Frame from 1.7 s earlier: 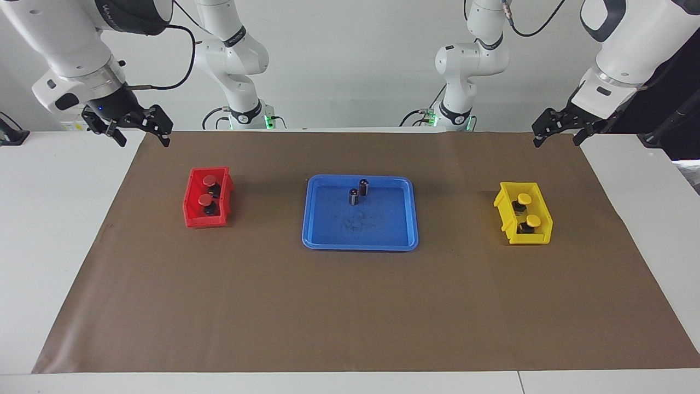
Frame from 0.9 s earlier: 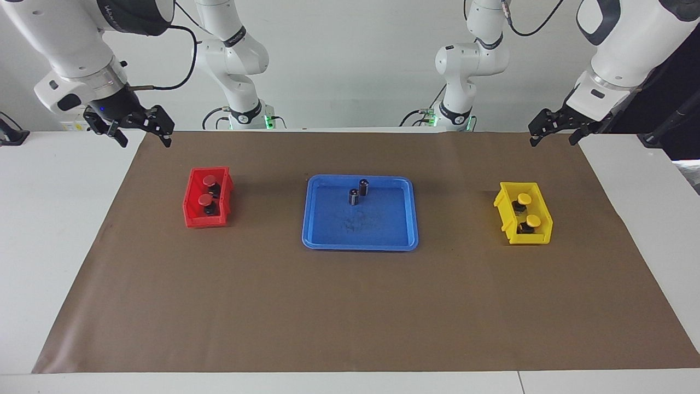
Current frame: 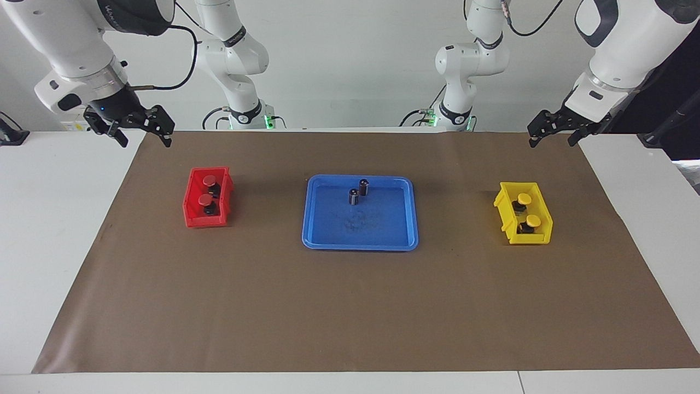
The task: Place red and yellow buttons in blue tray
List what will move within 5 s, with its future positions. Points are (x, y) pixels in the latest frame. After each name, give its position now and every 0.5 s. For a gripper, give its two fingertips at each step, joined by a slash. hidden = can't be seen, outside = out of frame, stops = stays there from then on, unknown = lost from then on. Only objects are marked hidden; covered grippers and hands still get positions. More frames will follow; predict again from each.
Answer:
red push button: (207, 204) (207, 204) (207, 204) (207, 204) (207, 204) (207, 204) (207, 204) (207, 204) (206, 197) (250, 196) (326, 213)
robot's left gripper: (534, 144)/(571, 143) (534, 145)/(570, 143) (534, 145)/(571, 143) (535, 144)/(571, 143) (533, 144)/(570, 142) (544, 144)/(580, 141) (541, 146)/(578, 146) (533, 161)/(566, 160) (529, 183)/(555, 182) (523, 201)/(546, 201) (517, 202)/(540, 201)
robot's right gripper: (126, 144)/(166, 144) (129, 147)/(169, 147) (155, 177)/(193, 176) (178, 201)/(208, 200) (192, 206)/(215, 205) (194, 205)/(215, 204) (192, 204)/(212, 202) (198, 204)/(211, 203) (193, 196)/(207, 195) (234, 191)/(250, 191) (334, 216)/(348, 217)

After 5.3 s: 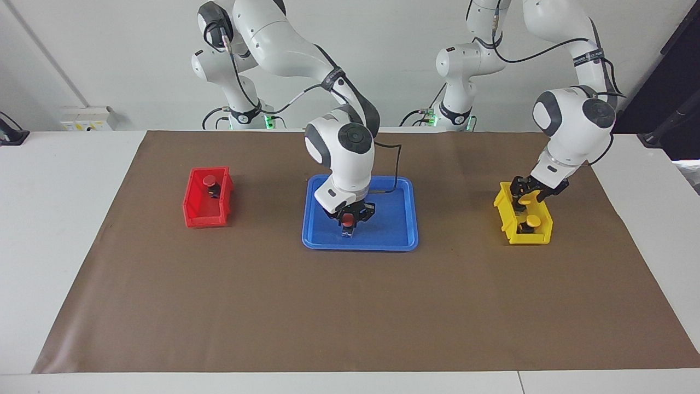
red push button: (211, 186) (211, 186) (211, 186) (211, 186) (211, 186) (211, 186) (211, 186) (211, 186) (209, 187) (197, 182) (273, 199)
yellow push button: (522, 202) (522, 202) (523, 202) (517, 196) (462, 200) (408, 213) (391, 217) (383, 219) stops
robot's left gripper: (516, 202)/(538, 201) (514, 201)/(535, 201) (518, 202)/(531, 202) (530, 185)/(544, 186) (445, 192)/(459, 190) (399, 214)/(411, 212) (381, 209)/(394, 209) (375, 214)/(388, 214) (371, 216)/(391, 215) (407, 207)/(438, 202) (495, 180)/(529, 178)
robot's right gripper: (340, 224)/(354, 226) (346, 219)/(360, 220) (327, 220)/(358, 223) (228, 196)/(262, 198) (188, 181)/(215, 179) (196, 183)/(217, 181) (196, 186)/(215, 184) (200, 186)/(217, 183) (203, 186)/(216, 184) (186, 180)/(200, 177) (265, 195)/(281, 194)

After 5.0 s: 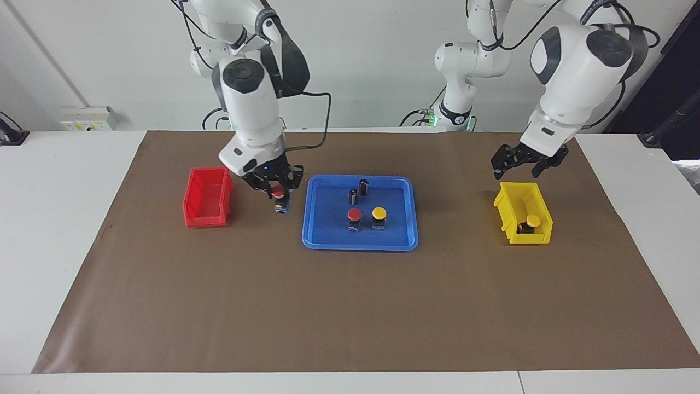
red push button: (280, 200) (318, 221) stops
yellow push button: (529, 225) (529, 225) (529, 225) (529, 225) (529, 225) (529, 225) (529, 225) (529, 225) (529, 225) (531, 225) (510, 219)
robot's left gripper: (499, 177)/(534, 175) (523, 154)/(559, 154) (537, 154)/(572, 153) (540, 154)/(575, 153) (539, 169)/(573, 168) (531, 204)/(558, 203) (523, 218)/(546, 217) (524, 221)/(544, 219) (522, 225)/(541, 223) (526, 225)/(539, 225) (537, 212)/(551, 212)
robot's right gripper: (273, 197)/(288, 197) (314, 220)/(328, 220) (316, 221)/(329, 221) (309, 221)/(334, 221) (247, 204)/(282, 210) (156, 159)/(196, 166) (122, 144)/(162, 150) stops

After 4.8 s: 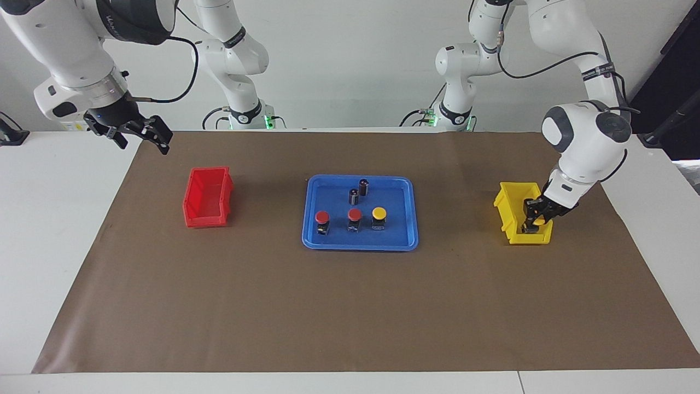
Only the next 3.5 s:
yellow push button: (534, 225) (483, 211) (422, 205) (406, 219) (401, 220) stops
robot's left gripper: (530, 224)/(543, 223) (525, 203)/(540, 202) (416, 203)/(429, 201) (399, 219)/(412, 217) (395, 219)/(407, 218) (390, 217)/(412, 215) (419, 189)/(451, 186) (512, 179)/(547, 179)

